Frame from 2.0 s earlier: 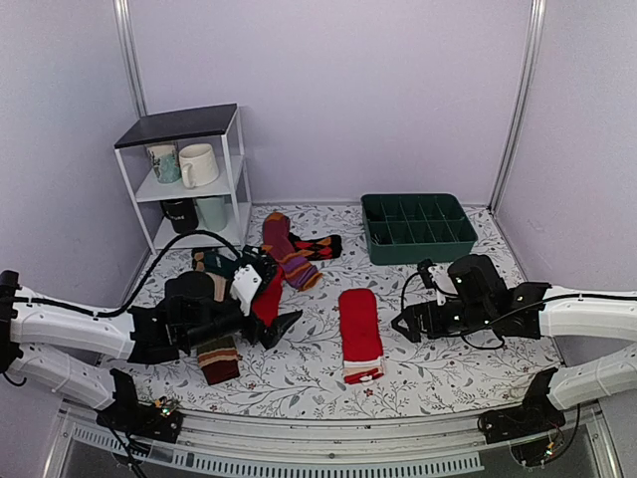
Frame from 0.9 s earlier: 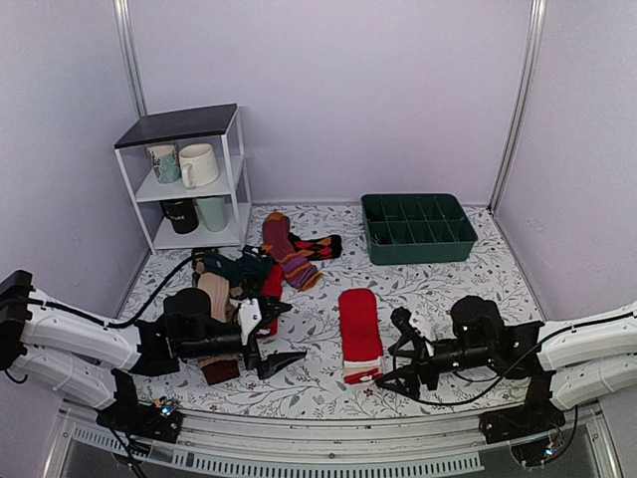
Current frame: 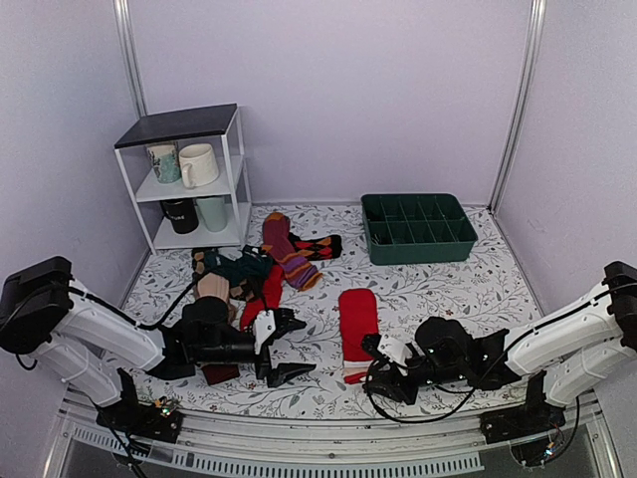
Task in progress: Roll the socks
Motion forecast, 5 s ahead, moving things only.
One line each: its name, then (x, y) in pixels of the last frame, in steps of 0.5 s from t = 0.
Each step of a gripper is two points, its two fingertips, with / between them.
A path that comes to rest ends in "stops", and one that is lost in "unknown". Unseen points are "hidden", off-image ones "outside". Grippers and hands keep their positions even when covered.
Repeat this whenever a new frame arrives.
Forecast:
robot's left gripper: (305, 325)/(314, 367) (312, 329)/(318, 370) (314, 331)/(319, 371) (314, 331)/(319, 370) (316, 333)/(319, 373) (321, 343)/(319, 380) (341, 355)/(335, 388) (348, 368)/(344, 401) (351, 364)/(350, 390) (353, 371)/(352, 385) (354, 372)/(353, 390)
robot's right gripper: (363, 387)/(368, 373) (363, 382)/(372, 359) (364, 389)/(372, 368) (366, 383)/(372, 371) (369, 379)/(377, 369) (367, 371)/(367, 371) (369, 376)/(369, 376) (366, 379)/(367, 379) stops

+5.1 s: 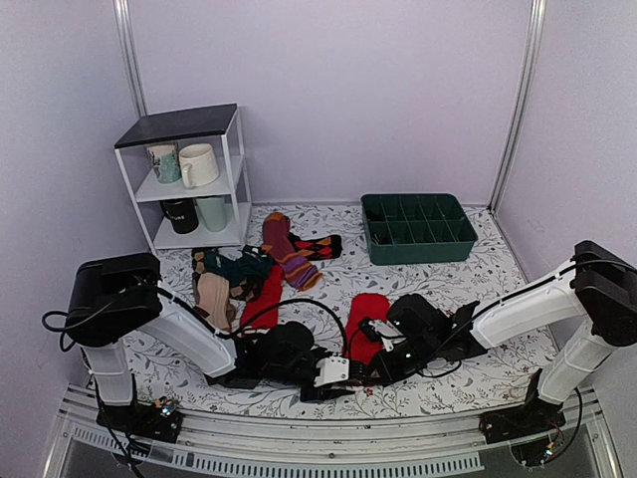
red sock pair with white trim: (366, 339) (362, 339) (352, 341) (348, 343) (348, 343) (351, 344) (353, 345) stops
robot's left gripper: (353, 372)/(352, 392) (350, 382)/(350, 383) (342, 387)/(342, 387) (342, 388)/(342, 389) (342, 389)/(342, 389) (340, 388)/(340, 388) (320, 373)/(320, 387) (337, 381)/(336, 398) (349, 378)/(348, 396) (350, 382)/(350, 391) (347, 384)/(347, 391)
robot's right gripper: (363, 381)/(364, 381) (362, 381)/(365, 380) (386, 372)/(392, 366) (368, 383)/(373, 364) (355, 402)/(356, 381) (351, 390)/(351, 389) (355, 388)/(355, 387) stops

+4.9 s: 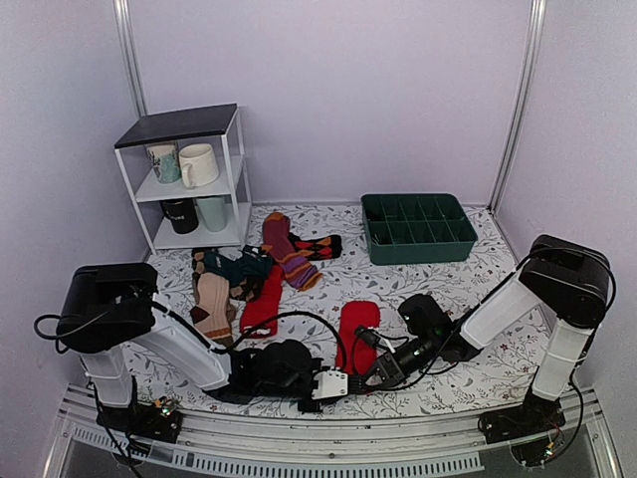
robot's left gripper: (349, 380)/(349, 393) (348, 388)/(348, 390) (347, 387)/(347, 388) (345, 388)/(345, 389) (345, 388)/(345, 389) (345, 388)/(345, 389) (345, 388)/(345, 389) (345, 389)/(345, 390) (327, 373)/(328, 378) (312, 376)/(313, 388) (341, 386)/(339, 401)
robot's right gripper: (359, 389)/(359, 389) (358, 390)/(359, 390) (367, 366)/(372, 358) (363, 397)/(367, 376) (359, 402)/(363, 381) (359, 390)/(365, 368) (357, 400)/(362, 379) (356, 390)/(357, 384) (352, 386)/(352, 384) (352, 389)/(353, 388) (352, 393)/(353, 392)

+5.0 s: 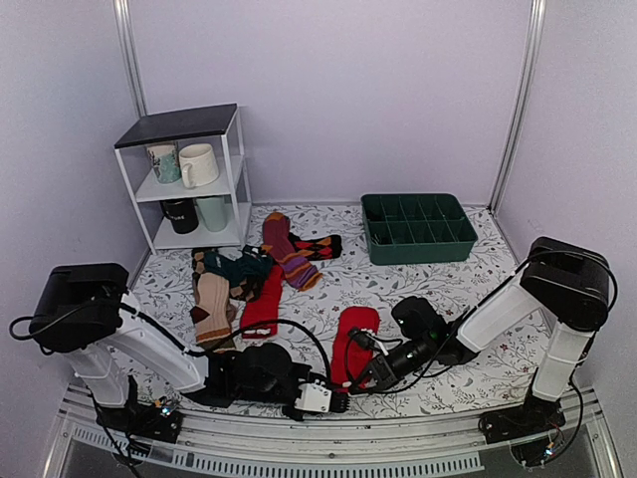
robot's left gripper: (341, 387)/(339, 402) (350, 385)/(349, 398) (340, 385)/(339, 398) (342, 393)/(342, 394) (343, 397)/(343, 398) (342, 400)/(342, 401) stops
robot's right gripper: (353, 393)/(353, 392) (353, 394)/(354, 394) (355, 396)/(356, 395) (356, 396)/(356, 396) (360, 384)/(365, 379) (355, 414)/(360, 390) (357, 410)/(361, 389) (355, 406)/(362, 382) (354, 414)/(359, 391) (352, 415)/(356, 393) (349, 407)/(350, 402)

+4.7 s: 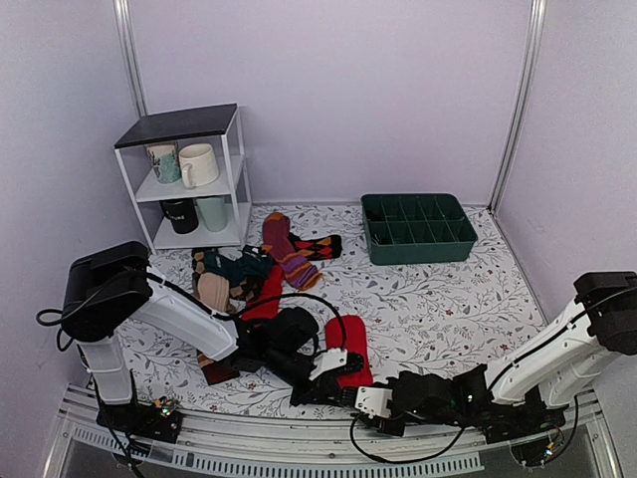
robot's left gripper: (342, 404)/(342, 405) (335, 396)/(334, 404) (307, 373)/(308, 389) (329, 388)/(326, 408) (334, 389)/(331, 404) (332, 397)/(332, 399) (332, 403)/(332, 404) (338, 402)/(338, 403) (338, 403)/(338, 404) (337, 403)/(337, 404) (304, 364)/(307, 396)
robot's right gripper: (352, 415)/(355, 398) (347, 406)/(348, 402) (349, 399)/(350, 396) (340, 400)/(341, 398) (341, 401)/(342, 399) (341, 401)/(342, 399) (356, 395)/(363, 381) (359, 409)/(363, 385) (354, 415)/(356, 393) (351, 402)/(351, 397) (346, 401)/(346, 397)

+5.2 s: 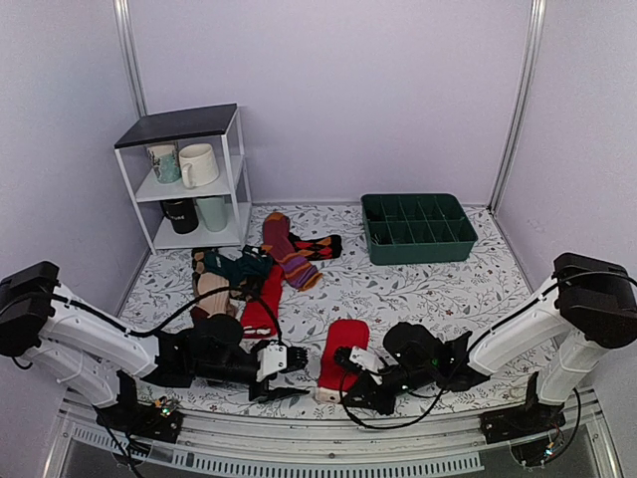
robot's left gripper: (307, 363)/(308, 394) (326, 388)/(321, 417) (329, 392)/(326, 413) (330, 403)/(329, 404) (340, 400)/(339, 401) (339, 401)/(339, 403) (340, 402)/(340, 403) (327, 388)/(327, 401) (311, 379)/(310, 396) (329, 389)/(326, 407) (330, 389)/(328, 401)
robot's right gripper: (343, 403)/(344, 400) (343, 404)/(344, 402) (343, 405)/(344, 403) (341, 407)/(344, 400) (370, 394)/(375, 373) (356, 408)/(359, 386) (355, 409)/(356, 393) (353, 407)/(354, 402) (345, 399)/(347, 396) stops

